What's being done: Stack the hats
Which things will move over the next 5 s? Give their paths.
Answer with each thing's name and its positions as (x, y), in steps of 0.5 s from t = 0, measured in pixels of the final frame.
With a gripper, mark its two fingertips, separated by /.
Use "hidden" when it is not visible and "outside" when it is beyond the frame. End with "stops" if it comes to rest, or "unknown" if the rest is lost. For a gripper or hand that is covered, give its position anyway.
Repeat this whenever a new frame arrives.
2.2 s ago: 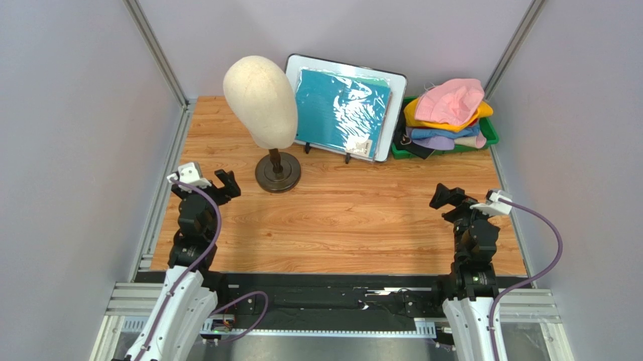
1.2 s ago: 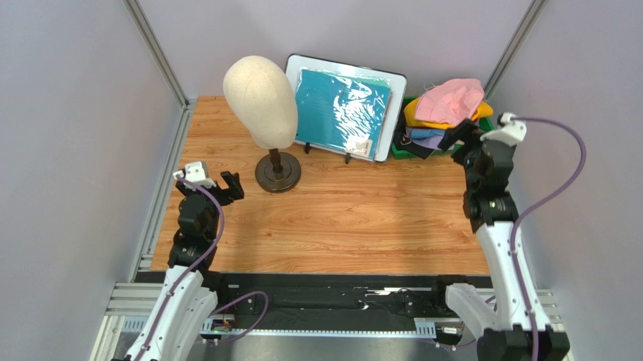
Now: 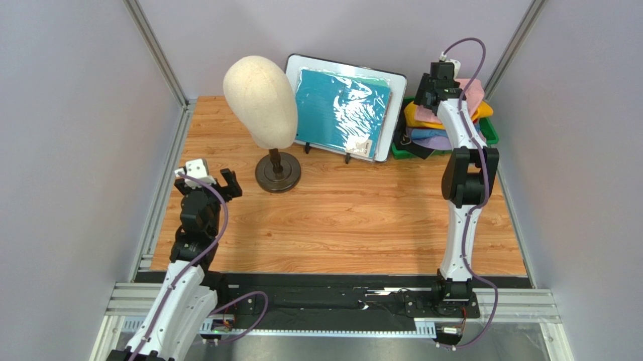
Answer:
pink bucket hat: (450, 102) (454, 102) (443, 99) (401, 106) (350, 101) (320, 87) (303, 64) (276, 52) (261, 64) (256, 83) (251, 92)
robot's left gripper: (203, 178)/(232, 172) (201, 178)/(231, 171) (201, 179)/(230, 172) (216, 171)/(242, 169) (202, 159)/(233, 160) (205, 180)/(237, 180) (205, 180)/(237, 180) (203, 181)/(235, 181) (201, 181)/(233, 181) (196, 183)/(229, 181) (194, 184)/(227, 181)
robot's right gripper: (424, 102)/(441, 107) (433, 105)/(433, 105) (455, 71)/(455, 71) (423, 70)/(423, 70) (372, 72)/(372, 72) (336, 55)/(336, 55) (310, 37)/(310, 37) (289, 27)/(289, 27) (238, 70)/(238, 70) (241, 103)/(241, 103) (252, 124)/(252, 124)

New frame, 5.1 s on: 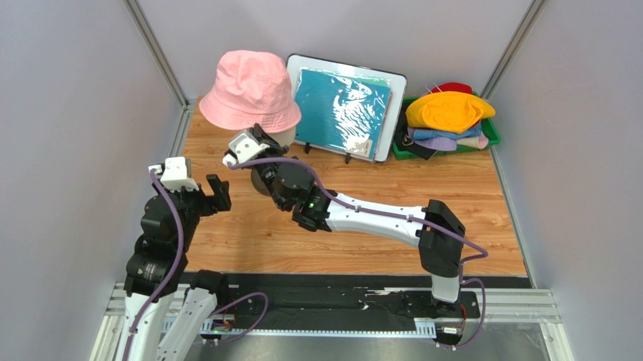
pink bucket hat: (250, 93) (250, 101) (250, 104) (251, 105) (252, 105) (255, 106) (256, 104) (258, 103) (261, 101) stops
robot's left gripper: (194, 184)/(227, 181) (193, 184)/(226, 181) (199, 162)/(227, 154) (202, 138)/(217, 126) (209, 128)/(218, 118) (211, 116)/(211, 116) (216, 120)/(216, 120) (220, 116)/(220, 116) (228, 106)/(228, 106) (233, 100)/(233, 100) (234, 101)/(234, 101)
robot's right gripper: (254, 127)/(254, 127) (260, 136)/(260, 136) (263, 141)/(263, 141) (261, 142)/(261, 142) (260, 142)/(260, 142) (258, 145)/(258, 145) (258, 148)/(258, 148) (263, 172)/(284, 149) (318, 104)/(337, 95) (303, 121)/(313, 118) (294, 119)/(299, 118)

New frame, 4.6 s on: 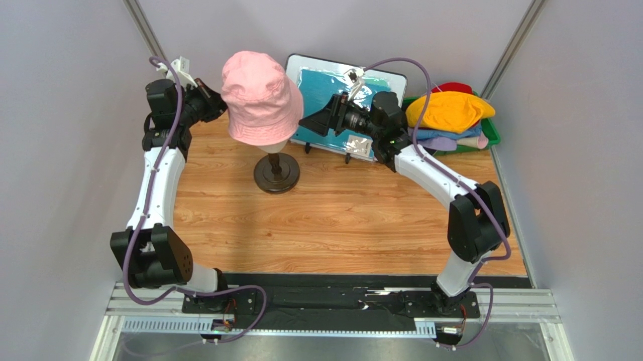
robot's left gripper: (233, 100)/(233, 100) (235, 101)/(235, 101) (237, 103)/(237, 103) (246, 102)/(246, 102) (222, 129)/(241, 118) (189, 135)/(215, 124) (195, 160)/(225, 155) (209, 163)/(238, 162) stops
robot's right gripper: (299, 121)/(308, 118) (294, 117)/(296, 117) (295, 119)/(295, 119) (293, 131)/(293, 131) (292, 148)/(301, 146) (328, 149)/(349, 144) (432, 117)/(462, 128) (444, 123)/(464, 138) (449, 114)/(464, 129) (452, 122)/(456, 126) (456, 103)/(456, 103)

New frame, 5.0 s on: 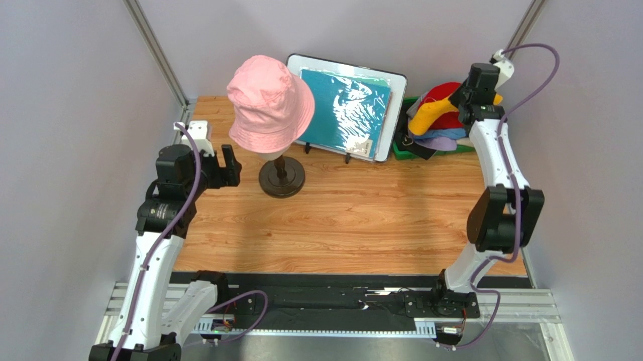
yellow bucket hat: (449, 108) (441, 101) (387, 137) (362, 151) (362, 149) (364, 154) (352, 150) (338, 139) (330, 130) (308, 113) (288, 102)
robot's left gripper: (212, 165)/(240, 165) (223, 159)/(250, 164) (274, 166)/(289, 182) (315, 178)/(322, 196) (330, 171)/(335, 187) (343, 167)/(345, 182) (334, 169)/(334, 169) (308, 137)/(308, 137) (300, 131)/(300, 131) (282, 115)/(282, 115) (260, 110)/(261, 110)
robot's right gripper: (460, 95)/(460, 95) (437, 72)/(437, 72) (386, 112)/(386, 112) (377, 126)/(377, 126) (383, 123)/(383, 123) (389, 129)/(389, 129) (383, 130)/(383, 130) (381, 122)/(381, 122) (372, 119)/(372, 119) (351, 108)/(351, 108) (327, 98)/(327, 98)

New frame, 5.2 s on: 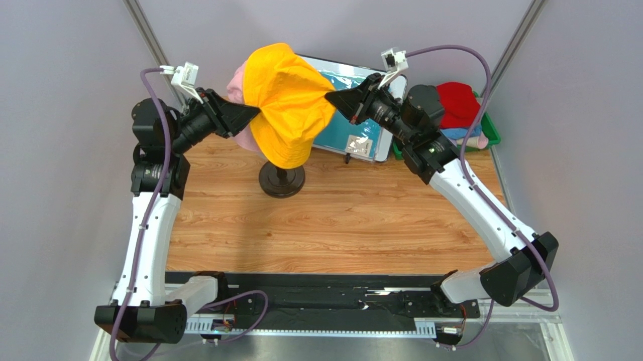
yellow bucket hat: (286, 103) (286, 102) (286, 103) (286, 102) (291, 105) (301, 102) (305, 91) (334, 57) (299, 59) (265, 78) (254, 92)
robot's left gripper: (252, 107)/(259, 108) (248, 106)/(253, 106) (259, 105)/(260, 105) (257, 90)/(257, 90) (259, 82)/(259, 82) (274, 63)/(274, 63) (292, 55)/(292, 55) (308, 27)/(308, 27) (262, 49)/(262, 49) (226, 82)/(226, 82) (217, 97)/(217, 97)
robot's right gripper: (327, 95)/(327, 95) (325, 90)/(325, 90) (321, 91)/(321, 91) (333, 98)/(349, 91) (324, 170)/(337, 153) (301, 194)/(318, 174) (321, 148)/(332, 144) (341, 111)/(341, 111) (320, 94)/(320, 94) (302, 104)/(302, 104) (287, 145)/(312, 128)

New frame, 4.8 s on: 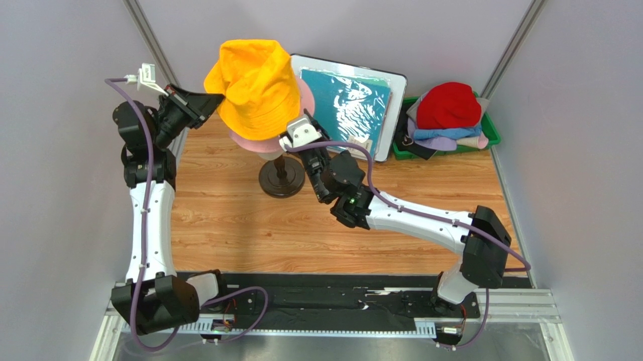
yellow bucket hat: (254, 89) (254, 95) (257, 96) (258, 96) (258, 96) (258, 96) (258, 96) (261, 96) (264, 97) stops
robot's left gripper: (221, 95)/(221, 95) (219, 97)/(219, 97) (225, 96)/(225, 96) (225, 97)/(225, 97) (225, 97)/(225, 97) (225, 97)/(225, 97) (225, 98)/(225, 98) (227, 100)/(227, 100) (231, 103)/(231, 103) (237, 101)/(237, 101) (239, 110)/(239, 110)
robot's right gripper: (292, 117)/(303, 111) (300, 160)/(322, 138) (318, 75)/(328, 69) (308, 79)/(311, 77) (299, 71)/(302, 67) (293, 75)/(298, 73) (292, 72)/(292, 72) (296, 73)/(296, 73) (303, 82)/(303, 82) (309, 88)/(309, 88) (326, 119)/(342, 122)

